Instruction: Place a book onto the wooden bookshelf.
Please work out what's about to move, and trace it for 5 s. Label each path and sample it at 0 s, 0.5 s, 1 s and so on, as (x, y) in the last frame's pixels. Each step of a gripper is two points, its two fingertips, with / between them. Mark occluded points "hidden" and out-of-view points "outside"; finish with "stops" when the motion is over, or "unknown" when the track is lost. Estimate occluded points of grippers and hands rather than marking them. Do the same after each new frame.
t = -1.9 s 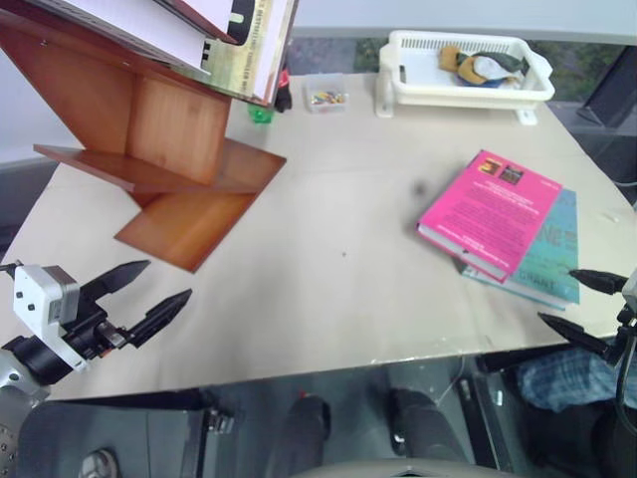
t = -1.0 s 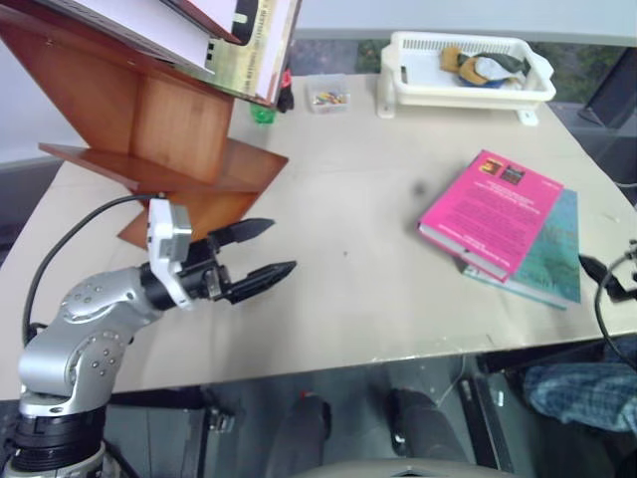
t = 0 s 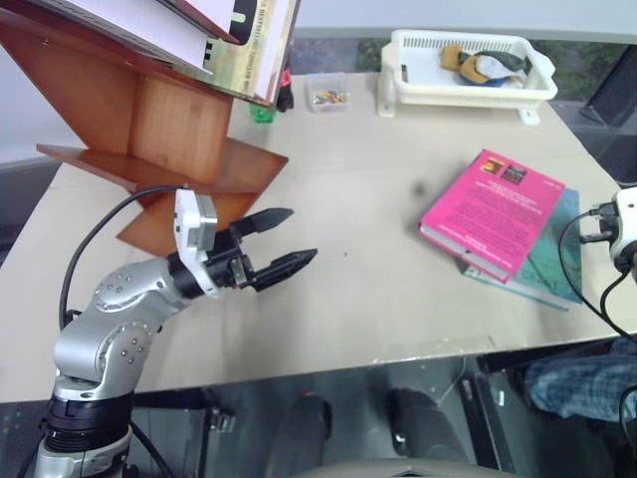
pink hardcover book: (491, 214) (475, 213) (456, 215) (421, 222) (425, 224) (428, 224) (432, 225) (437, 223) (426, 206) (400, 169) (360, 131)
teal hardcover book: (526, 236) (512, 234) (494, 233) (465, 233) (466, 234) (469, 236) (473, 237) stops
left gripper: (294, 211)/(318, 250) (303, 225)/(323, 271) (309, 230)/(324, 282) (303, 225)/(322, 272) (339, 208)/(342, 223) (366, 198)/(354, 212) (386, 206)/(376, 217) (401, 212)/(395, 219) (387, 196)/(383, 202) (346, 187)/(340, 176) (318, 150)/(314, 136)
right gripper: (622, 209)/(587, 215) (584, 207)/(557, 213) (557, 202)/(532, 210) (526, 201)/(502, 211) (538, 204)/(505, 232) (523, 221)/(488, 264) (516, 237)/(476, 281) (511, 250)/(467, 295) (509, 244)/(463, 290) (494, 230)/(459, 281) (474, 224)/(450, 277)

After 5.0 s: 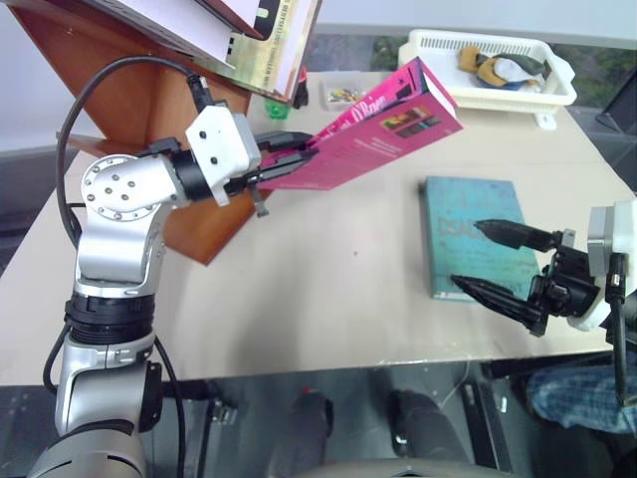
pink hardcover book: (360, 131) (360, 128) (358, 131) (297, 157) (228, 177) (137, 166) (113, 169) (113, 165) (123, 150) (131, 145) (128, 151)
left gripper: (318, 150)/(314, 136) (317, 145)/(314, 136) (317, 145)/(314, 136) (250, 165)/(252, 153) (151, 175)/(155, 161) (74, 149)/(76, 135) (42, 151)/(45, 137) (35, 151)/(37, 137) (43, 142)/(45, 128) (59, 147)/(57, 123) (83, 173)/(67, 123)
right gripper: (474, 224)/(450, 277) (467, 228)/(443, 279) (464, 224)/(440, 277) (452, 227)/(436, 284) (445, 217)/(433, 276) (439, 213)/(428, 272) (434, 210)/(423, 269) (423, 194)/(409, 257) (411, 168)/(391, 240) (402, 162)/(381, 236) (401, 167)/(382, 240)

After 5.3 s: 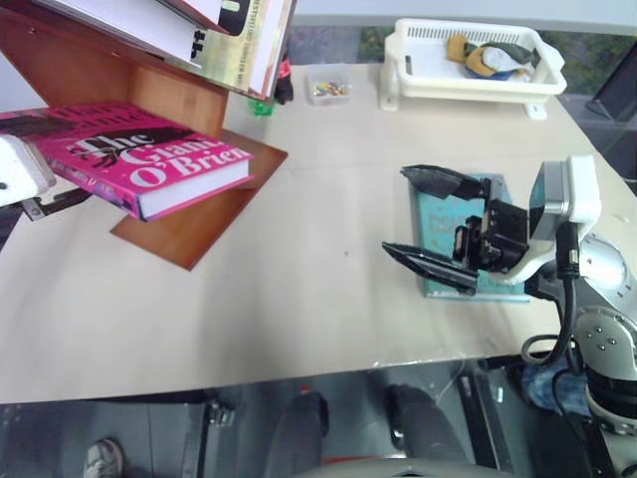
pink hardcover book: (125, 155) (128, 155) (140, 158) (171, 162) (163, 155) (135, 145) (134, 142) (137, 139) (128, 148) (123, 145) (118, 143)
left gripper: (98, 189)/(73, 122) (122, 199)/(73, 143) (188, 228)/(138, 187) (264, 245)/(217, 223) (252, 200)/(199, 194) (216, 174)/(168, 180) (206, 191)/(164, 201) (207, 209)/(164, 211) (214, 200)/(177, 195) (219, 175)/(197, 173) (226, 159)/(218, 161)
right gripper: (400, 170)/(382, 243) (390, 174)/(380, 248) (398, 197)/(389, 262) (420, 232)/(405, 283) (430, 231)/(413, 279) (431, 229)/(414, 278) (429, 231)/(411, 280) (428, 233)/(410, 282) (427, 228)/(408, 279) (428, 214)/(406, 269) (429, 201)/(404, 259)

